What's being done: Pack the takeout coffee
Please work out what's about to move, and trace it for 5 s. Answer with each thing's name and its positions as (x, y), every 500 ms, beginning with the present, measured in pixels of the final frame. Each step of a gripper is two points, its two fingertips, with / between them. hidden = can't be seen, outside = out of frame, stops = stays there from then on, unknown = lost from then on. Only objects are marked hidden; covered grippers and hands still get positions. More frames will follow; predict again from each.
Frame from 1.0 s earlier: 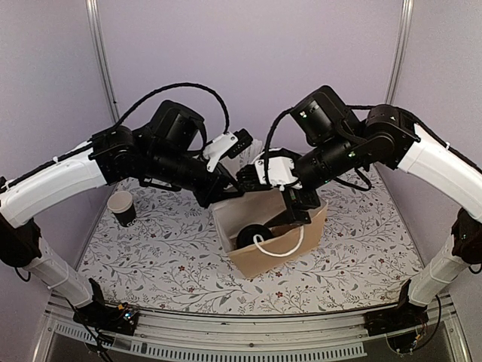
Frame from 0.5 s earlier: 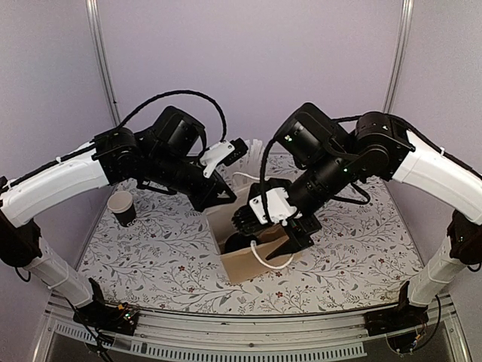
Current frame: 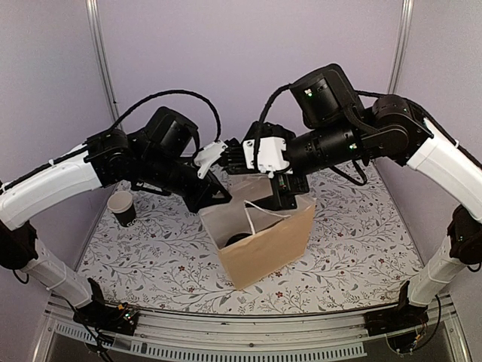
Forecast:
brown paper bag: (258, 232) (241, 224) (240, 235) (256, 262) (260, 275) (246, 249) (232, 230) (229, 225) stops
coffee cup with black lid: (240, 248) (222, 241) (215, 250) (223, 267) (226, 275) (220, 264) hidden hidden hidden hidden hidden
cardboard cup carrier: hidden (240, 238) (235, 244) (244, 257) (247, 266) (242, 254) hidden hidden hidden hidden hidden
white wrapped straw: hidden hidden (257, 183) (257, 183) (257, 183) (257, 183) (257, 183) (257, 183) (261, 170) (287, 122) (296, 127)
robot's left gripper: (229, 198)/(229, 199) (213, 196)/(213, 196) (212, 207)/(212, 208) (225, 235)/(232, 250) (228, 247)/(239, 270) (186, 188)/(203, 209) (171, 166)/(190, 185) (134, 164)/(154, 178) (134, 167)/(156, 181) (126, 168)/(152, 180) (125, 176)/(149, 183)
robot's right gripper: (248, 203)/(239, 152) (281, 191)/(276, 145) (321, 171)/(326, 135) (325, 176)/(331, 142) (324, 178)/(328, 144) (288, 175)/(294, 154) (268, 169)/(274, 159) (264, 165)/(268, 162) (269, 158)/(269, 158) (310, 87)/(310, 87) (336, 106)/(336, 106)

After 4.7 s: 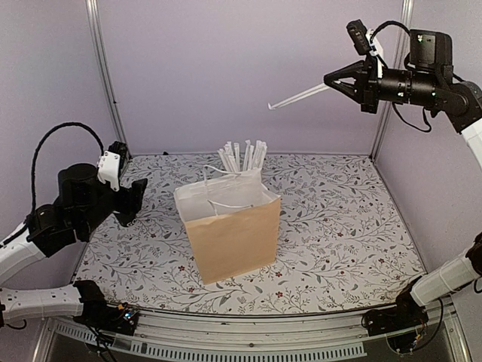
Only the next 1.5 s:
white wrapped straw: (303, 95) (290, 156) (263, 197) hidden
robot's left gripper: (120, 173)/(146, 181) (127, 173)/(150, 180) (129, 172)/(151, 179) (135, 170)/(159, 179)
robot's right gripper: (326, 80)/(326, 80) (328, 131)/(328, 131) (279, 161)/(275, 152) (302, 153)/(302, 125)

